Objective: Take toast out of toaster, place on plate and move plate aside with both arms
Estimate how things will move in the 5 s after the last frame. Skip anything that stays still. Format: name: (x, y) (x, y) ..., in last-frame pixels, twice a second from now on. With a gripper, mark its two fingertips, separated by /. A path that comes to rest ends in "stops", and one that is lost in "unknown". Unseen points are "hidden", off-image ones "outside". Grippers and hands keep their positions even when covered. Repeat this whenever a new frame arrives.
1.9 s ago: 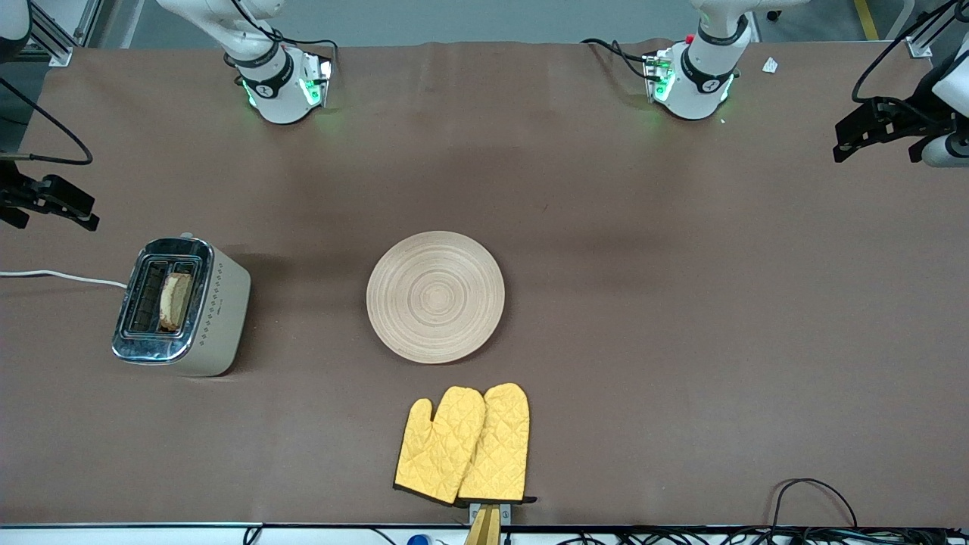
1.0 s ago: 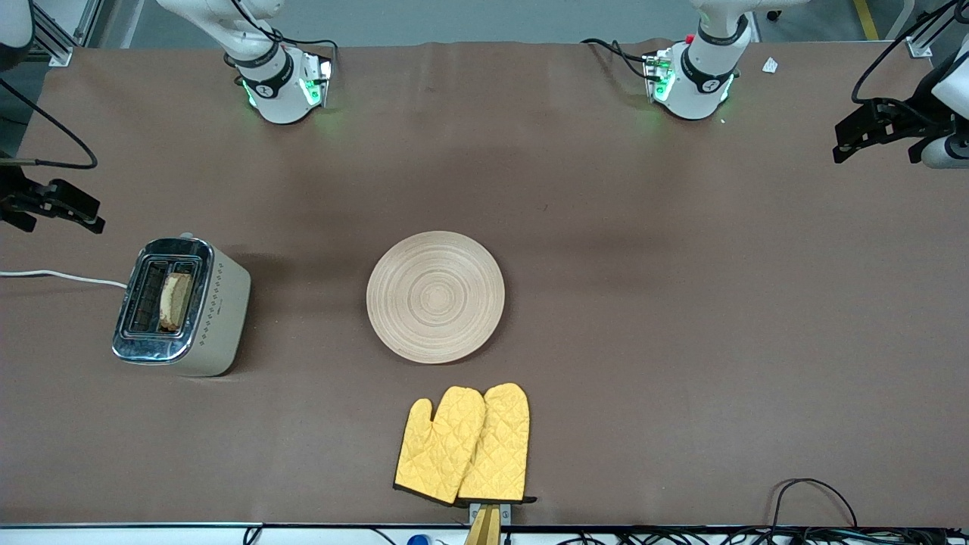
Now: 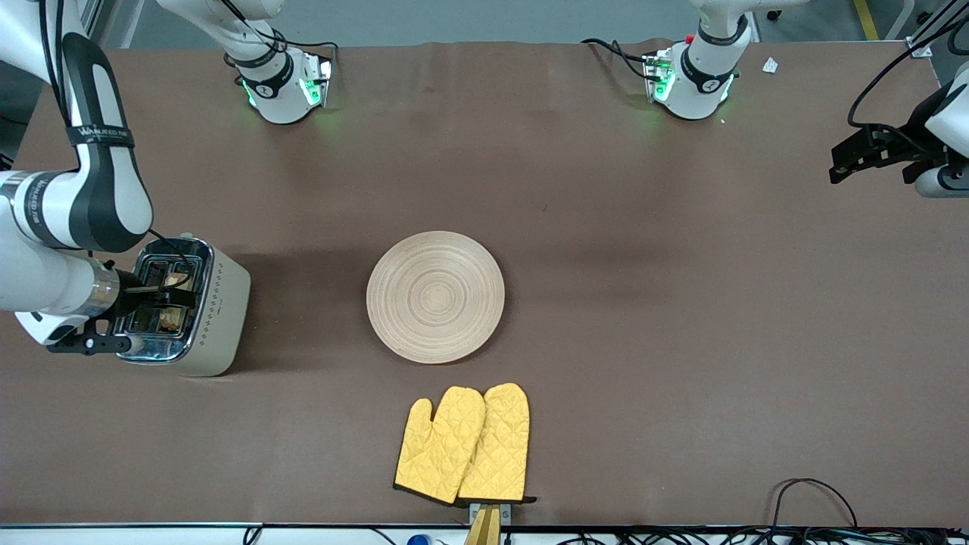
slice of toast: (177, 301) (177, 301) (166, 300) (204, 284) (336, 301) (440, 294) (418, 302) (402, 307) stops
robot's left gripper: (834, 177)/(902, 177) (824, 193)/(890, 194) (772, 235)/(826, 240) (718, 276)/(760, 279) (672, 302)/(703, 306) (623, 319)/(649, 326) (592, 328)/(614, 332) (561, 325)/(580, 327) (534, 317)/(553, 317) (516, 304)/(532, 307) (501, 300)/(514, 304)
robot's right gripper: (143, 303)/(190, 303) (162, 302)/(185, 302) (140, 297)/(146, 297) (184, 274)/(190, 274) (316, 295)/(321, 295) (431, 285)/(436, 285) (390, 308)/(395, 308) (371, 303)/(382, 303) (254, 306)/(299, 308) (124, 295)/(176, 299) (39, 250)/(100, 255)

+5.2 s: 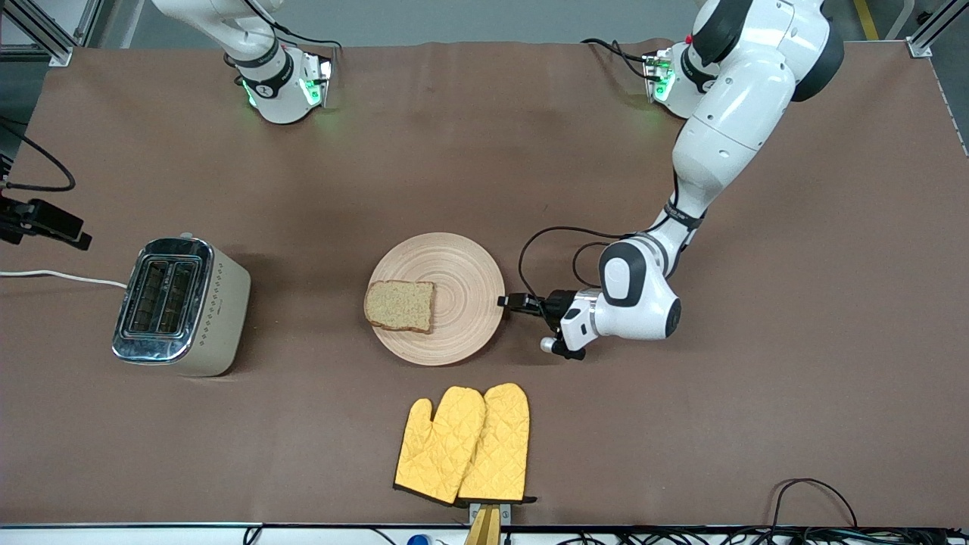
slice of toast: (400, 306) (400, 306) (405, 326) (475, 378) (569, 395) (624, 382) (656, 367) (687, 351) stops
round wooden plate: (436, 298) (436, 298) (442, 317) (514, 363) (608, 379) (662, 367) (690, 352) (719, 338) stops
robot's left gripper: (497, 300)/(510, 304) (484, 297)/(491, 301) (494, 313)/(495, 314) (560, 354)/(563, 355) (676, 364)/(677, 364) (744, 341)/(745, 341) (780, 327)/(780, 327) (769, 322)/(770, 324) (796, 347)/(813, 354) (821, 350)/(855, 357) (819, 308)/(867, 312)
robot's right gripper: (24, 239)/(86, 244) (36, 231)/(97, 235) (51, 230)/(113, 232) (59, 234)/(121, 235) (62, 235)/(124, 235) (78, 236)/(140, 234) (95, 236)/(157, 232) (100, 238)/(162, 233) (115, 238)/(176, 232) (106, 231)/(168, 226) (74, 227)/(136, 226)

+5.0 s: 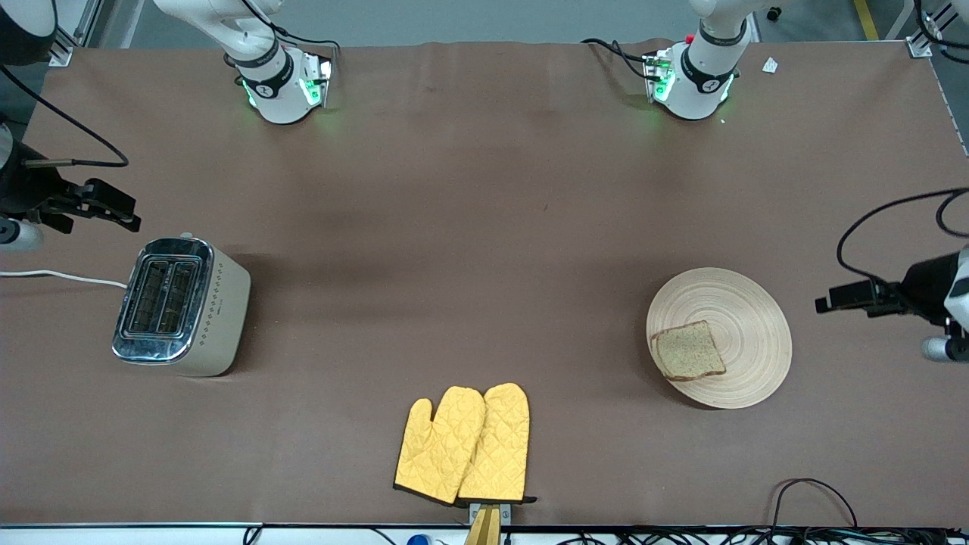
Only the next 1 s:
robot's left gripper: (819, 305)/(868, 309) (813, 260)/(875, 267) (814, 222)/(885, 229)

